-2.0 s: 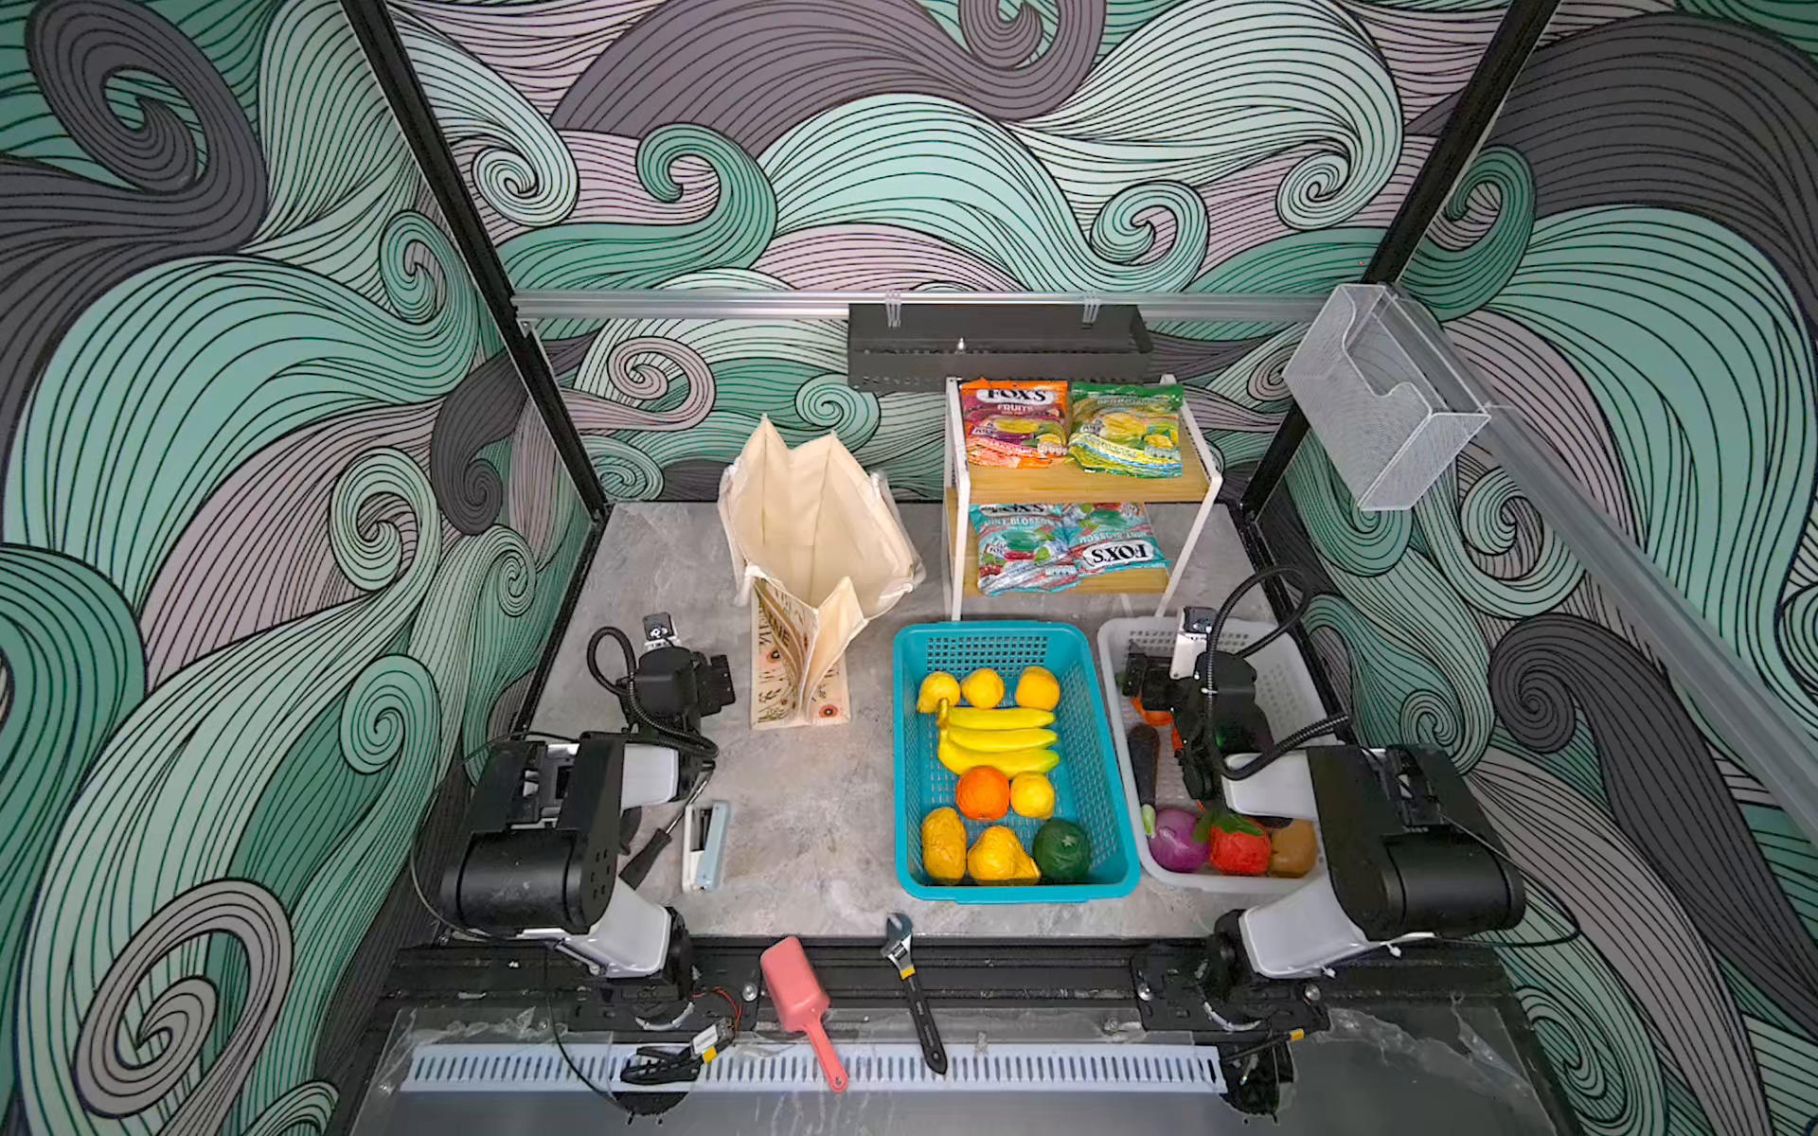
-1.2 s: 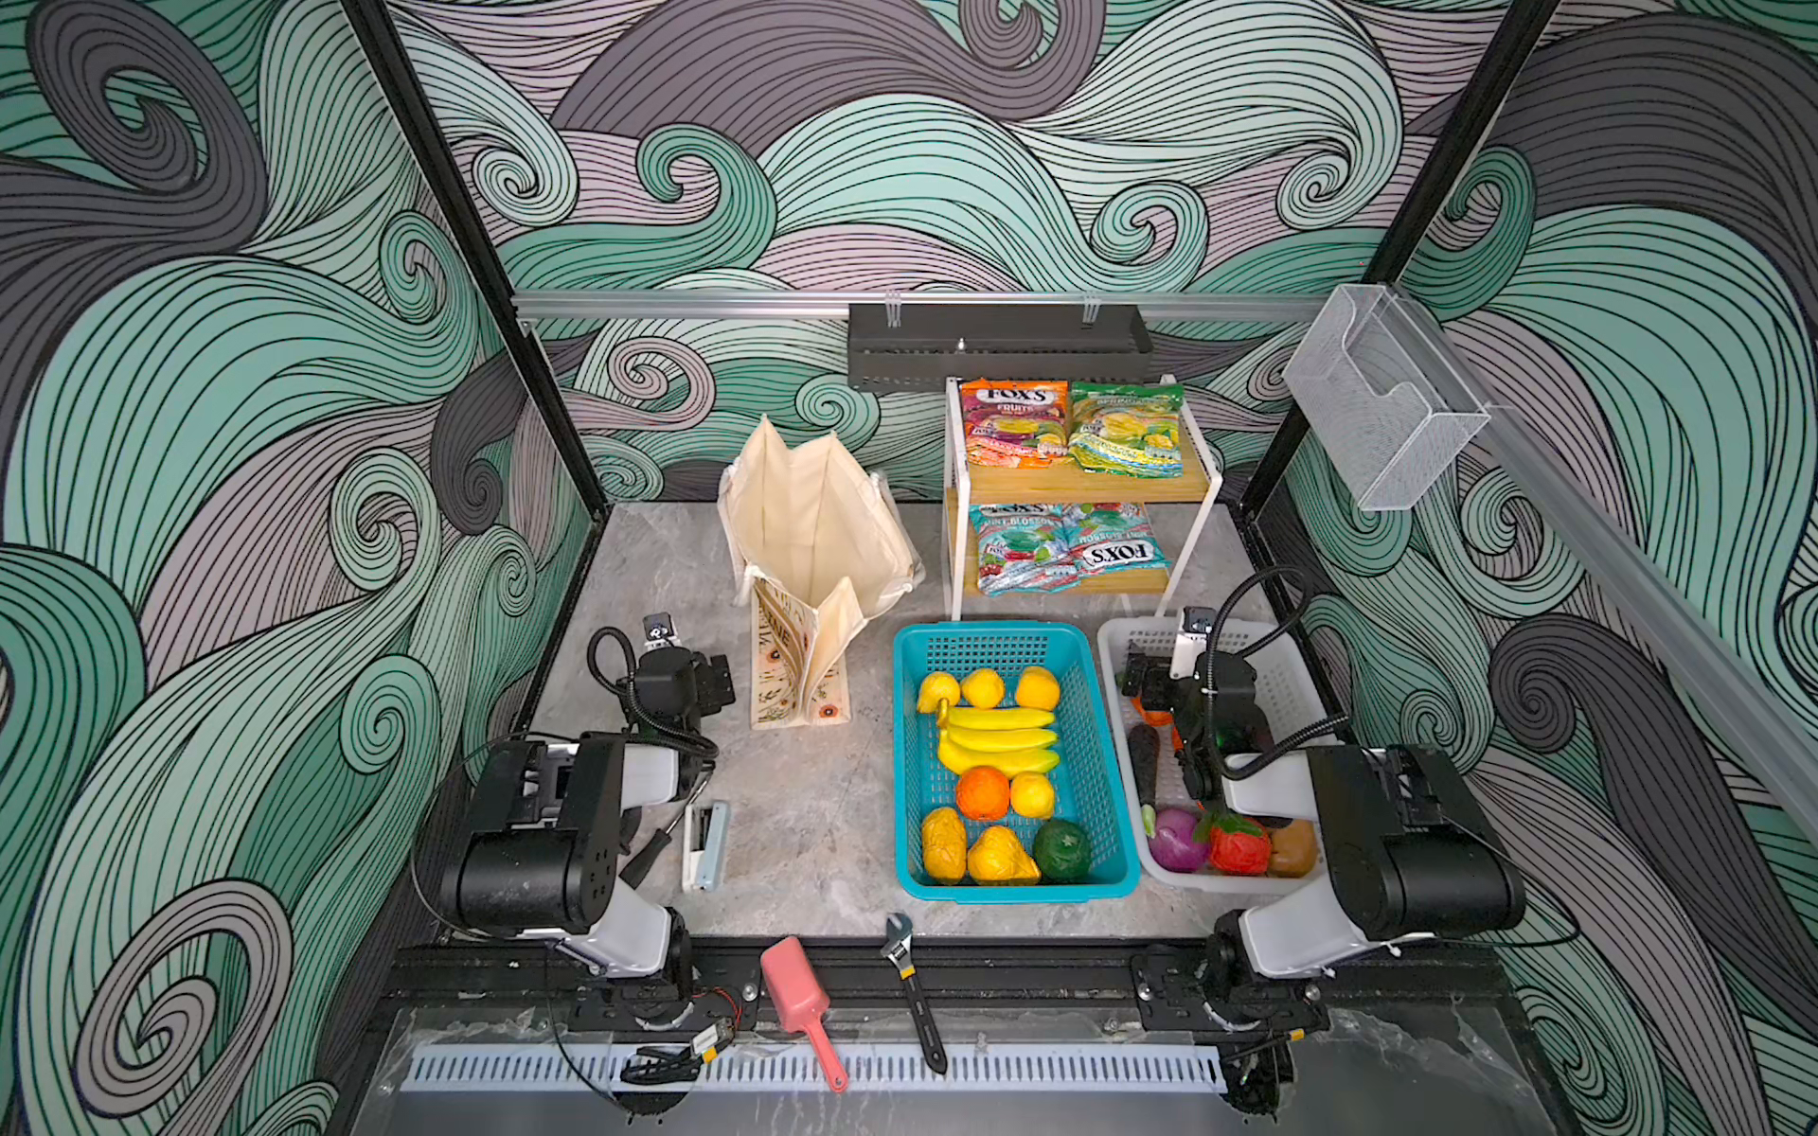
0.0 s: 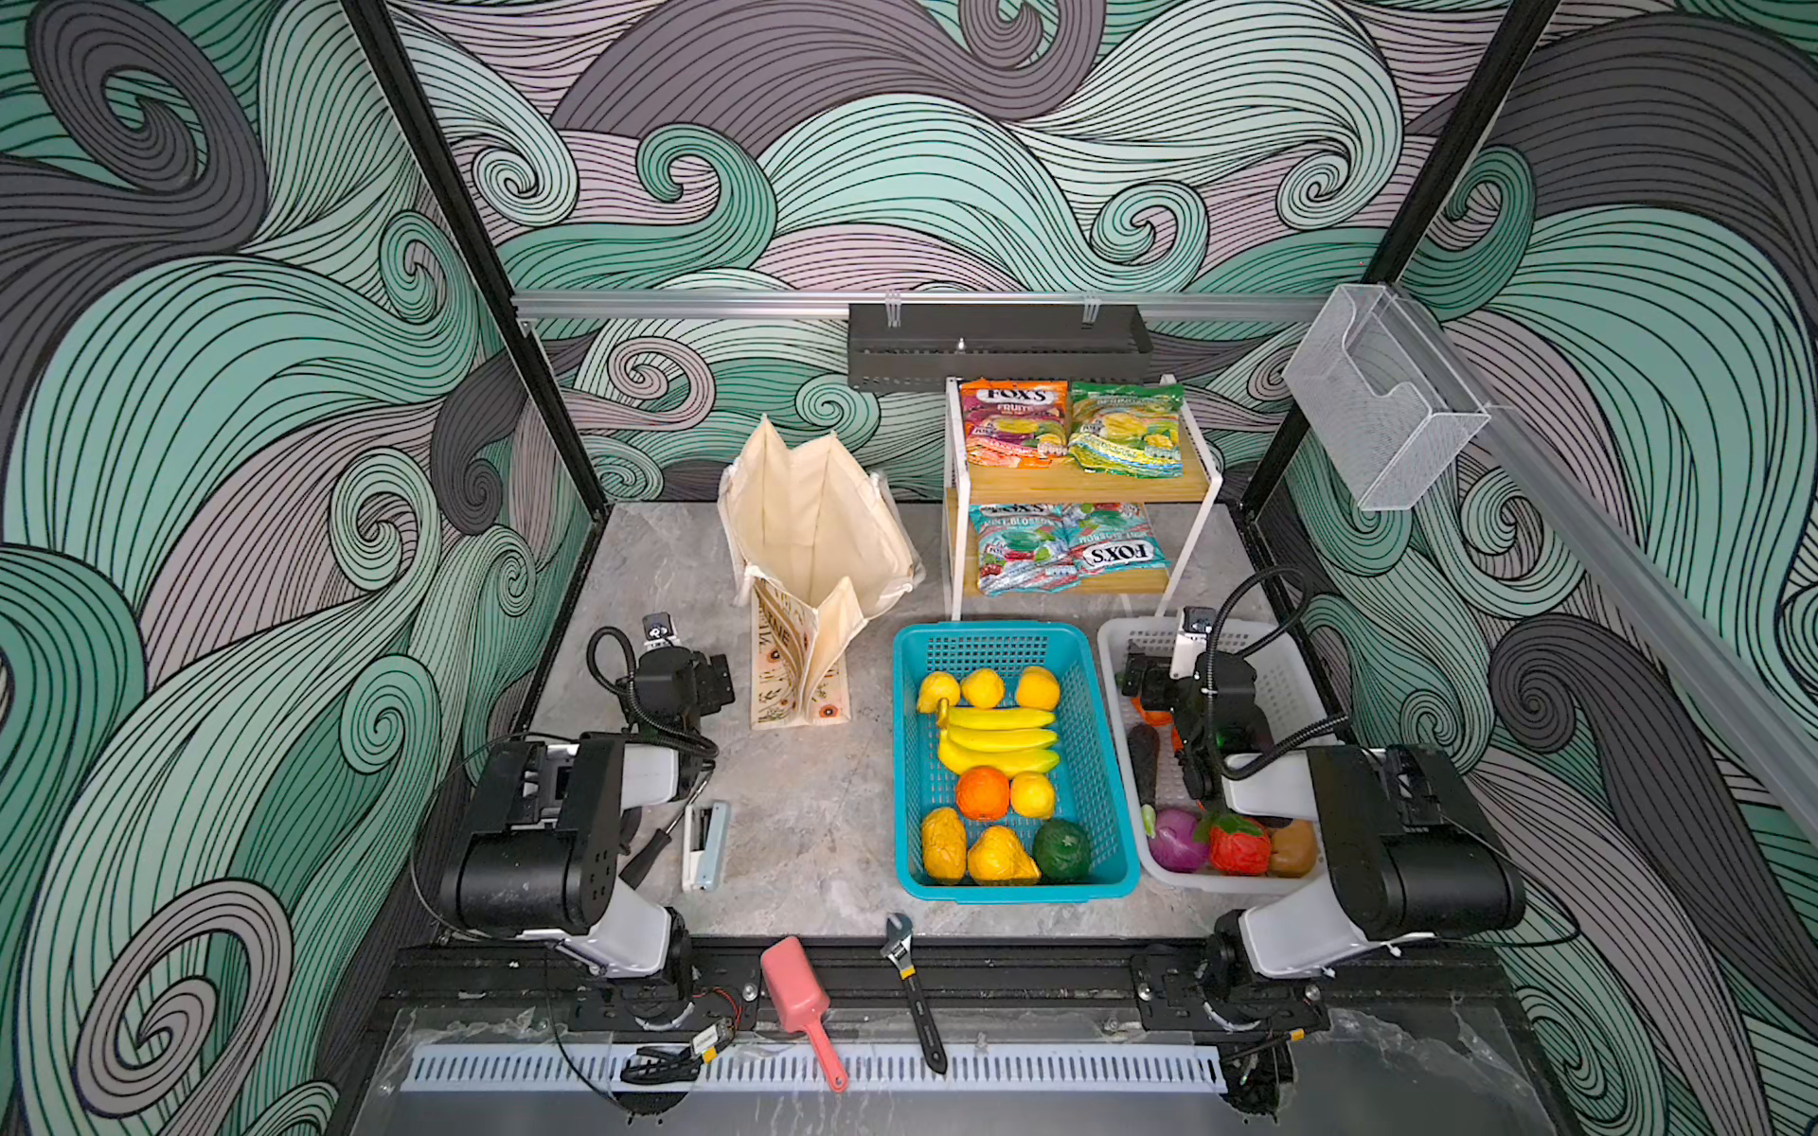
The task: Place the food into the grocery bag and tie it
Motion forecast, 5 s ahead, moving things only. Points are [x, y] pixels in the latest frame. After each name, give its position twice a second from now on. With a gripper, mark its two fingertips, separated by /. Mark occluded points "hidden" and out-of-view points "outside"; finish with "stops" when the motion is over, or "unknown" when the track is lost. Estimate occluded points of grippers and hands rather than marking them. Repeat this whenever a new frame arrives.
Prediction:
cream canvas grocery bag: [812, 568] [812, 568] [812, 568] [812, 568] [811, 568] [806, 566] [798, 582] [787, 626] [792, 651] [812, 659] [812, 659]
robot's left gripper: [643, 674]/[711, 658] [606, 651]/[671, 612] [617, 619]/[669, 573] [724, 545]/[802, 531] [849, 544]/[919, 586] [866, 568]/[901, 599] [873, 592]/[875, 594] [852, 634]/[854, 635] [856, 671]/[880, 686] [724, 588]/[814, 600] [692, 635]/[770, 633]
robot's right gripper: [1131, 647]/[1199, 650] [1150, 612]/[1221, 622] [1163, 589]/[1224, 605] [1068, 613]/[1116, 602] [1051, 617]/[1099, 612] [1053, 617]/[1103, 614] [1046, 622]/[1093, 614] [1037, 623]/[1082, 615] [1028, 627]/[1072, 617] [981, 642]/[1026, 626] [908, 650]/[956, 637]

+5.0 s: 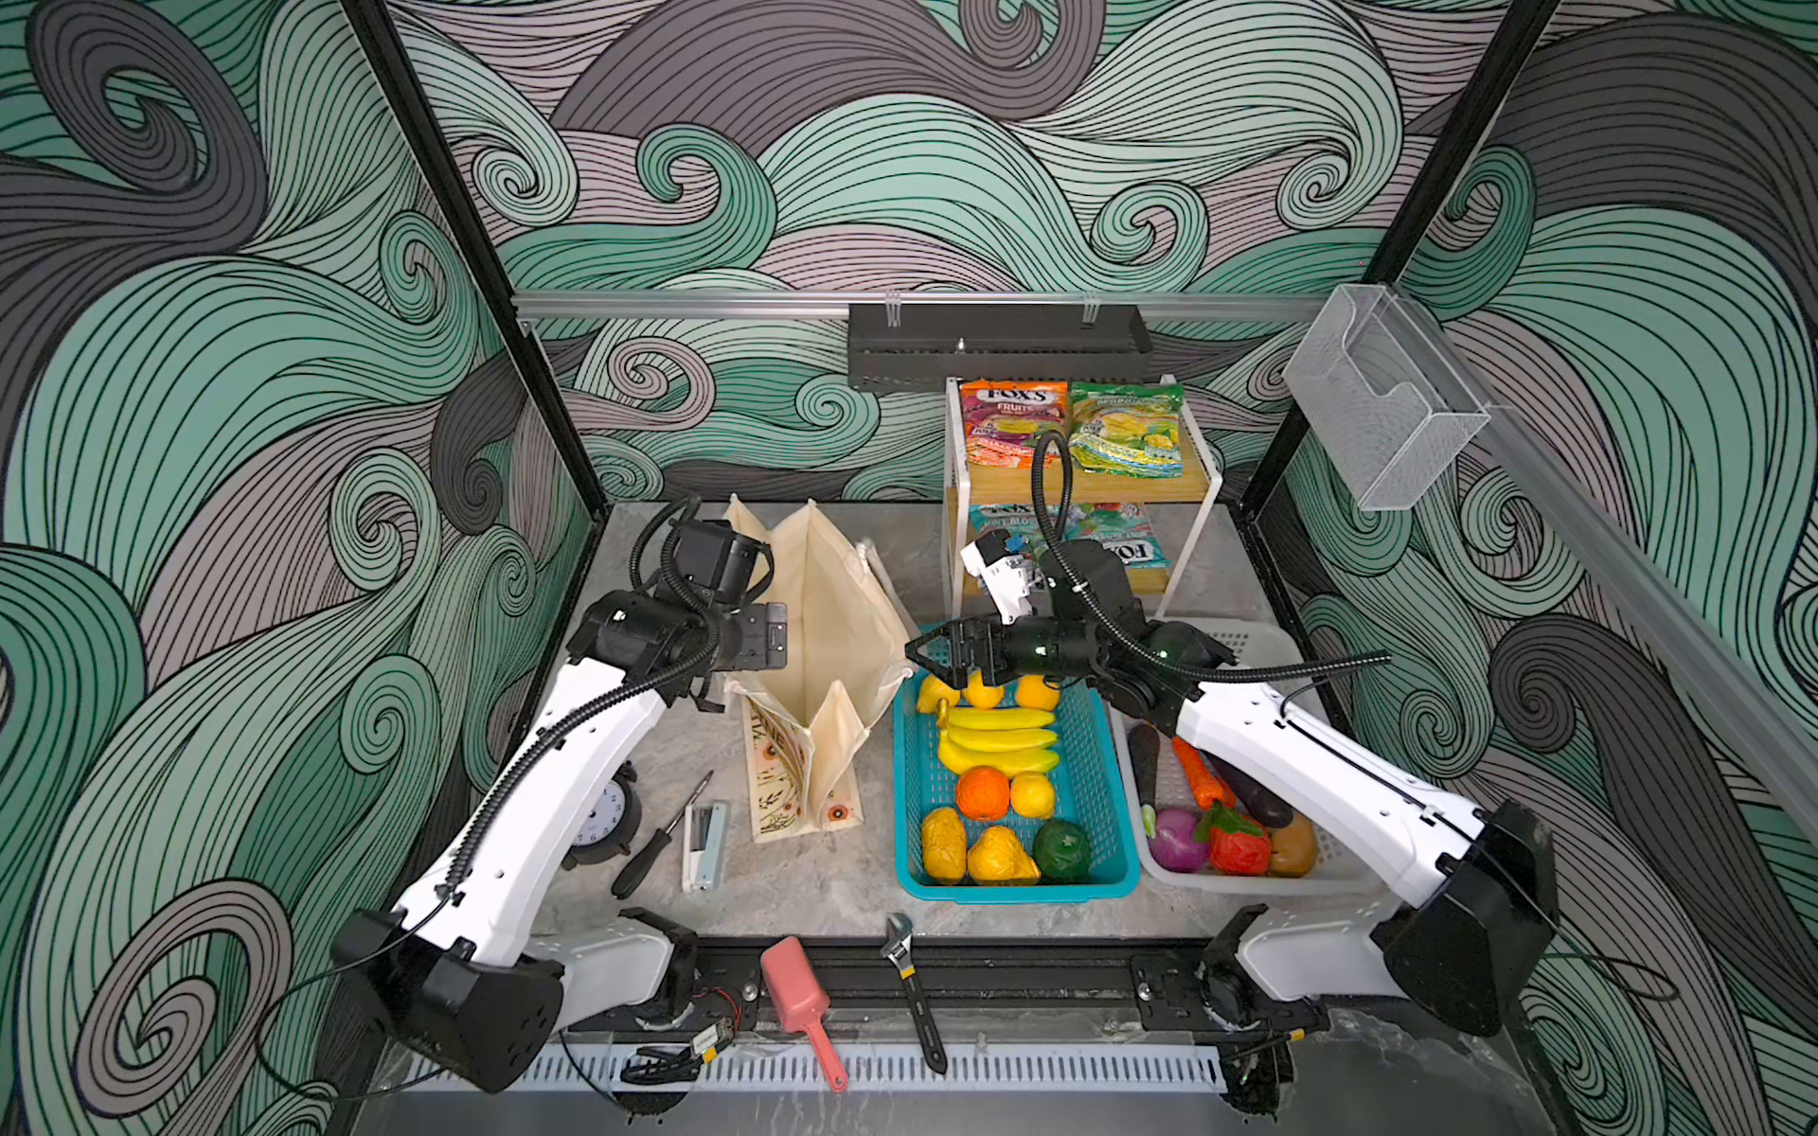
robot's left gripper: [692, 635]/[770, 633] [744, 644]/[746, 644] [743, 657]/[774, 657] [706, 660]/[709, 661] [666, 664]/[668, 664] [673, 665]/[708, 660] [691, 668]/[693, 667] [679, 674]/[681, 674] stops
robot's right gripper: [908, 650]/[956, 637] [863, 651]/[907, 643] [882, 659]/[914, 654] [930, 652]/[932, 652] [975, 645]/[977, 644] [911, 649]/[942, 643] [987, 629]/[1048, 623] [990, 761]/[1049, 741] [958, 803]/[1008, 781] [948, 800]/[997, 780] [957, 782]/[999, 767]

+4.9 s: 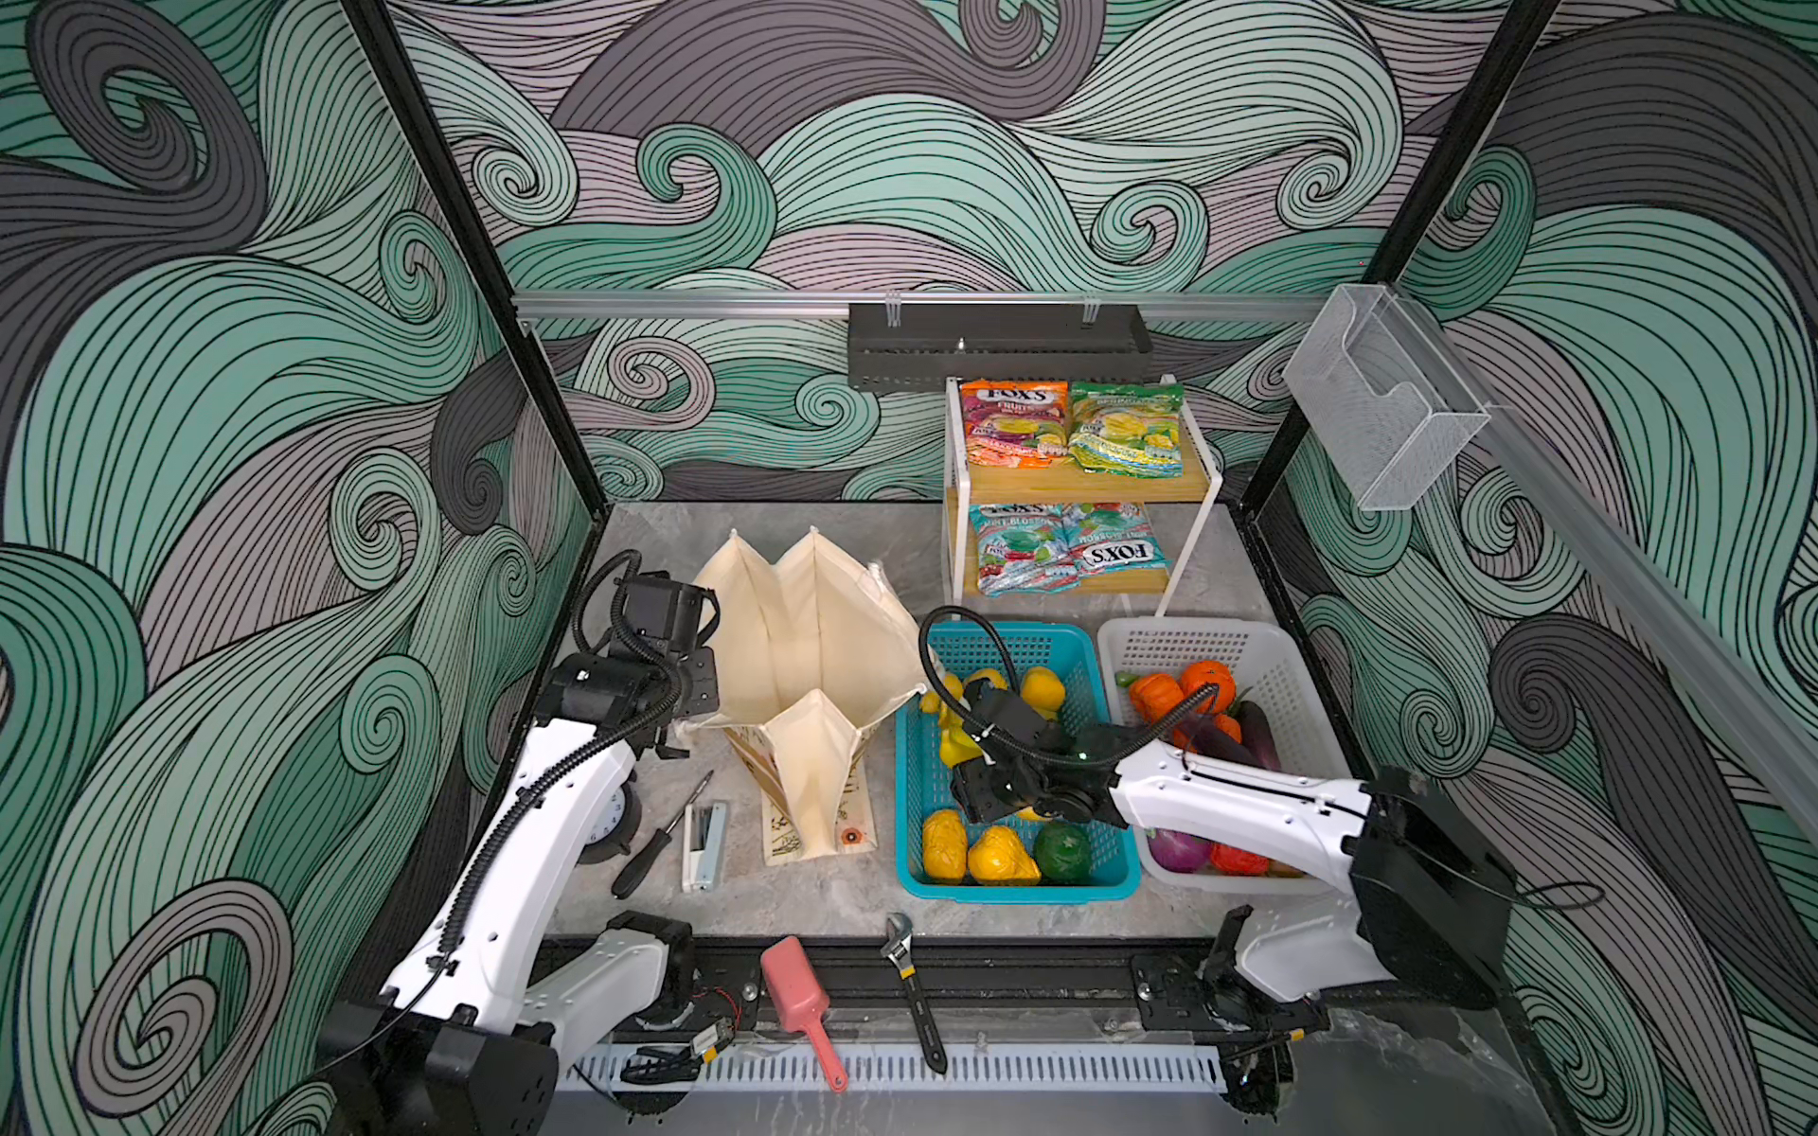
orange: hidden [1014, 738] [952, 628] [834, 636] [776, 673] hidden hidden hidden [791, 690] stops
robot's right gripper: [956, 790]/[997, 774] [990, 736]/[1031, 722] [929, 630]/[969, 611] [806, 623]/[843, 604] [752, 692]/[786, 668] [770, 699]/[805, 677] [786, 698]/[820, 678] [766, 698]/[822, 664] [771, 658]/[835, 617] [920, 639]/[995, 606] [1028, 673]/[1093, 691]

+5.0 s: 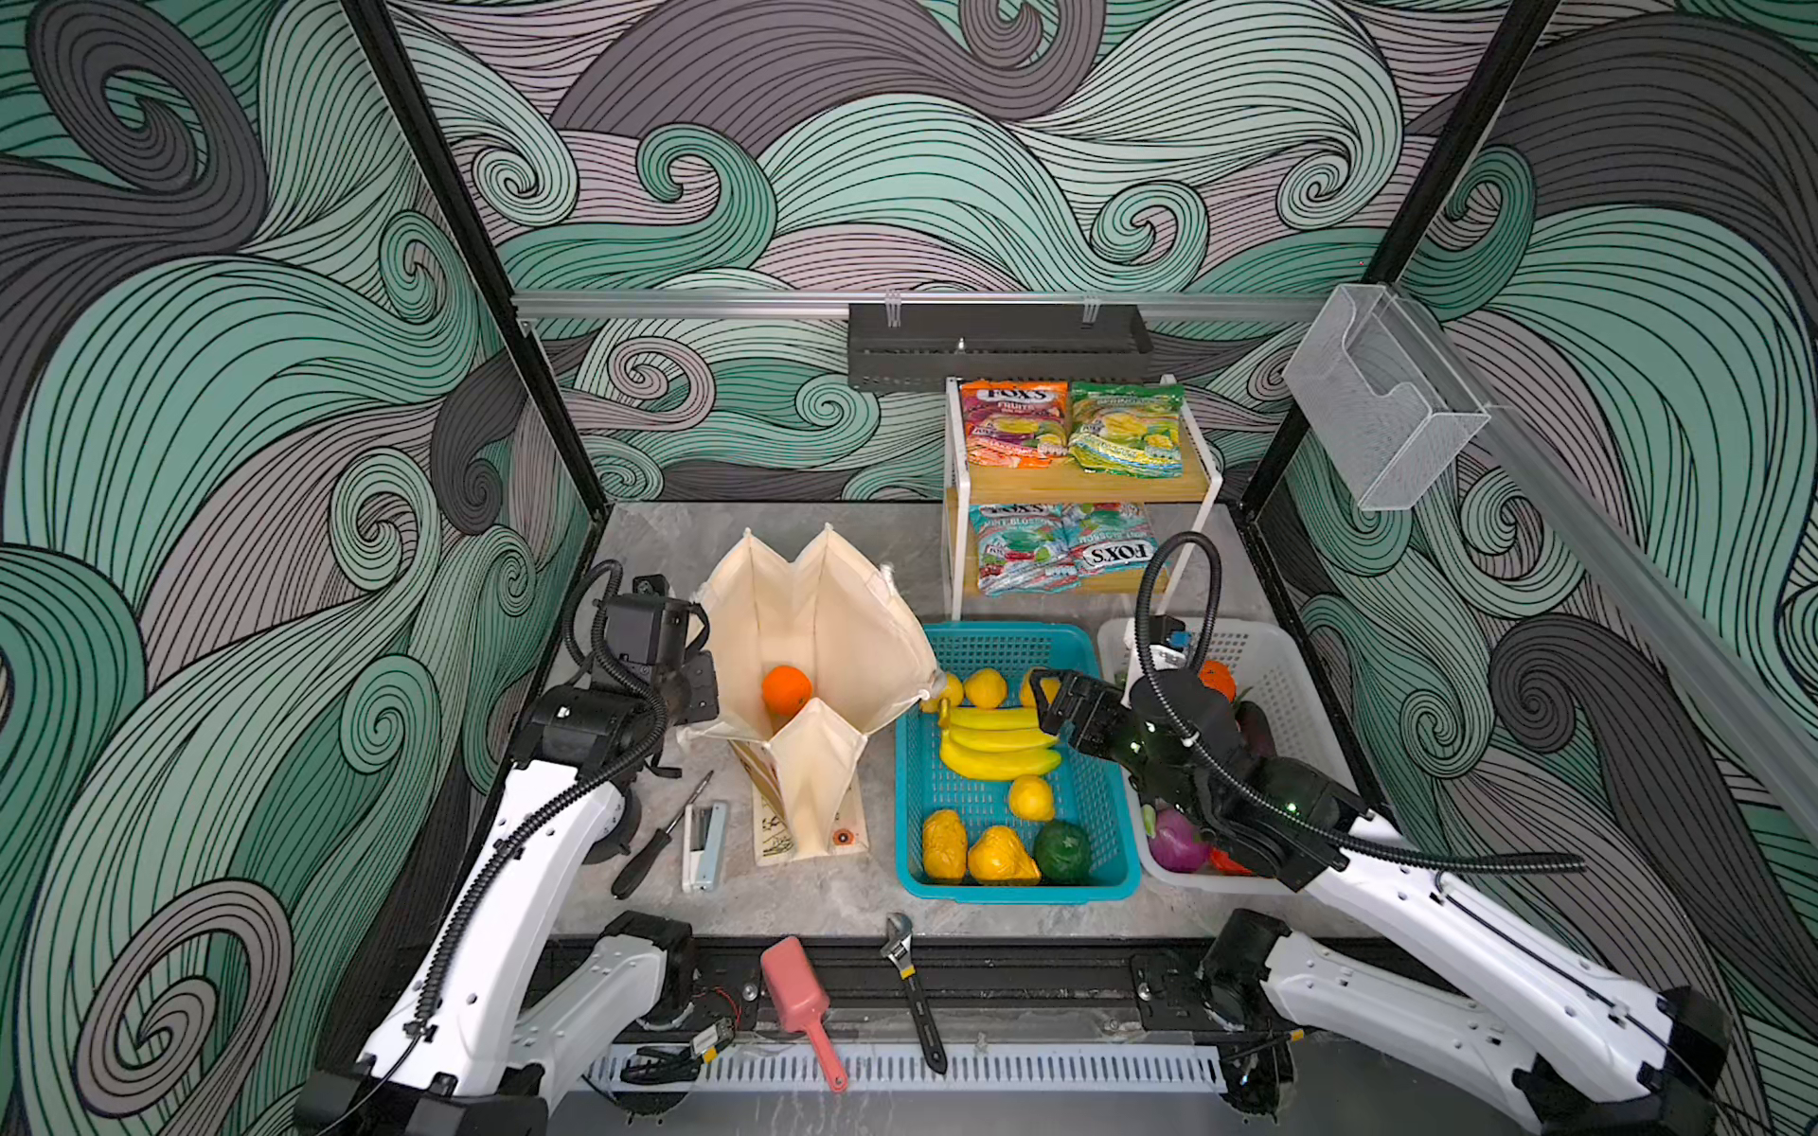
yellow pear: [1000, 858] [1000, 858] [1000, 858] [1001, 858] [1002, 858] [1005, 853] [1008, 847] [1004, 804] [972, 681] [856, 599] [828, 640]
robot's right gripper: [1033, 676]/[1097, 696] [1037, 704]/[1083, 738] [1012, 767]/[1061, 762] [987, 837]/[1030, 816] [969, 854]/[1023, 825] [972, 843]/[1018, 816] [971, 827]/[1011, 808] [970, 777]/[1011, 761] [942, 654]/[985, 638] [819, 584]/[862, 566] [759, 656]/[796, 636]

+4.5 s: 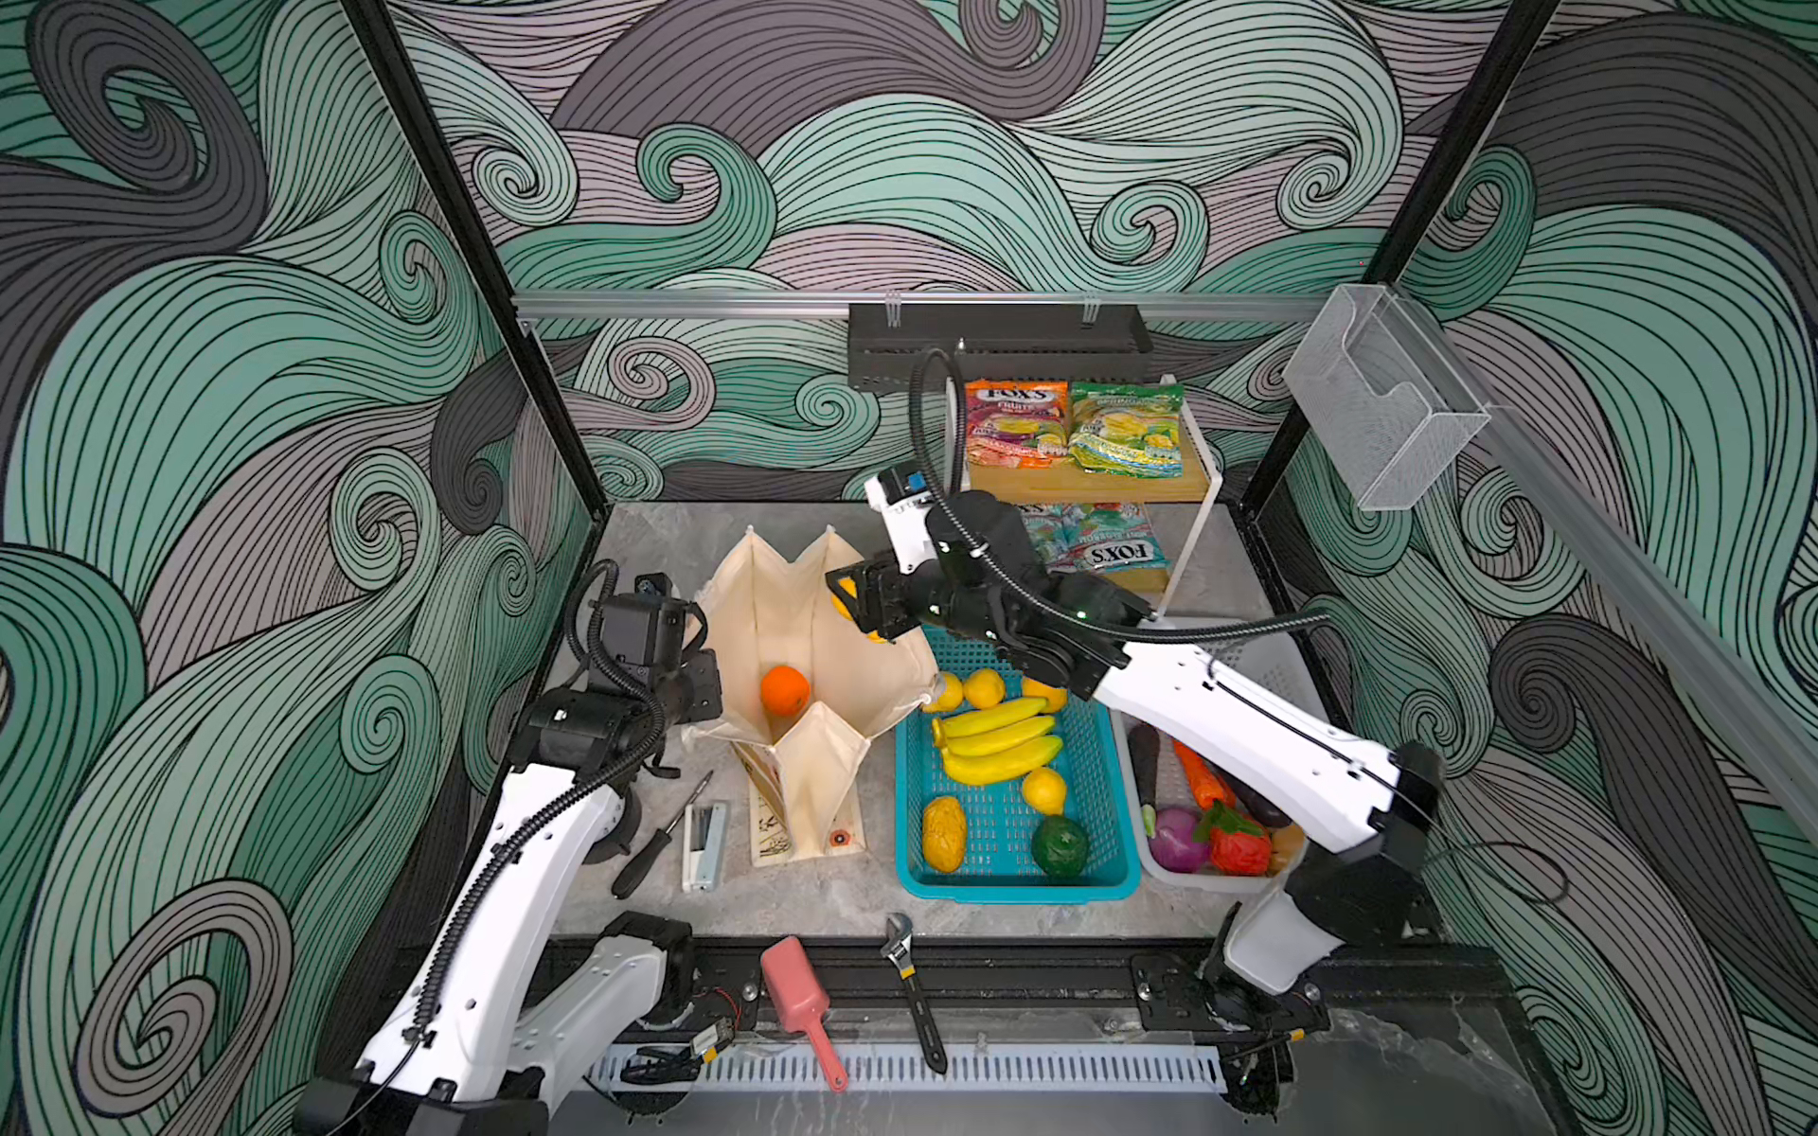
yellow pear: [858, 596] [829, 637] [801, 678] [779, 712] [784, 723] stops
robot's right gripper: [829, 580]/[872, 562] [758, 652]/[796, 632] [763, 687]/[800, 666] [766, 704]/[812, 679] [758, 705]/[818, 671] [754, 646]/[820, 608] [861, 625]/[934, 586] [1003, 724]/[1076, 704] [1009, 777]/[1080, 758] [1006, 792]/[1068, 774] [1007, 796]/[1065, 780]

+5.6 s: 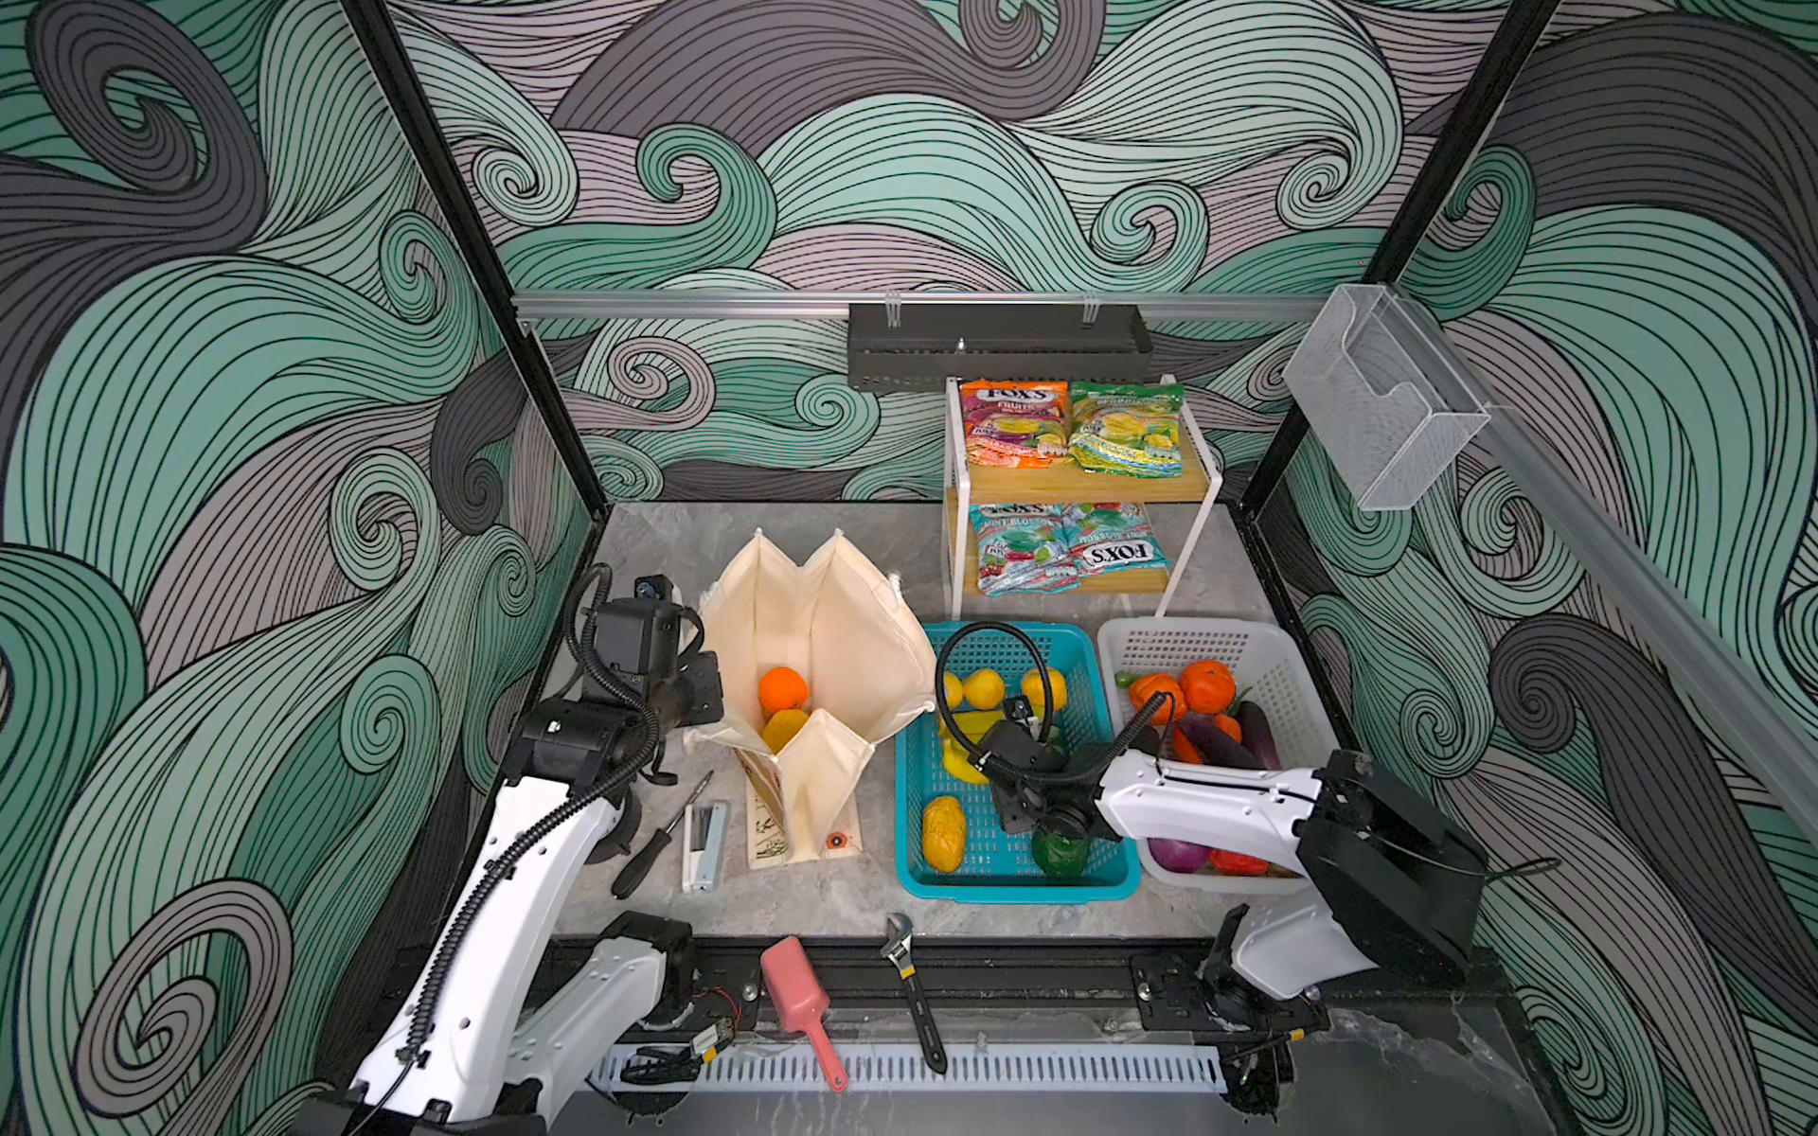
yellow lemon: hidden hidden hidden [986, 659] hidden hidden hidden hidden hidden [826, 716] [824, 718]
robot's right gripper: [1006, 795]/[1047, 785] [1010, 778]/[1049, 771] [1010, 712]/[1049, 703] [912, 635]/[948, 618] [792, 648]/[825, 628] [777, 705]/[807, 684] [774, 736]/[814, 710] [772, 740]/[824, 704] [763, 716]/[823, 671] [790, 660]/[855, 609] [928, 552]/[1000, 523]

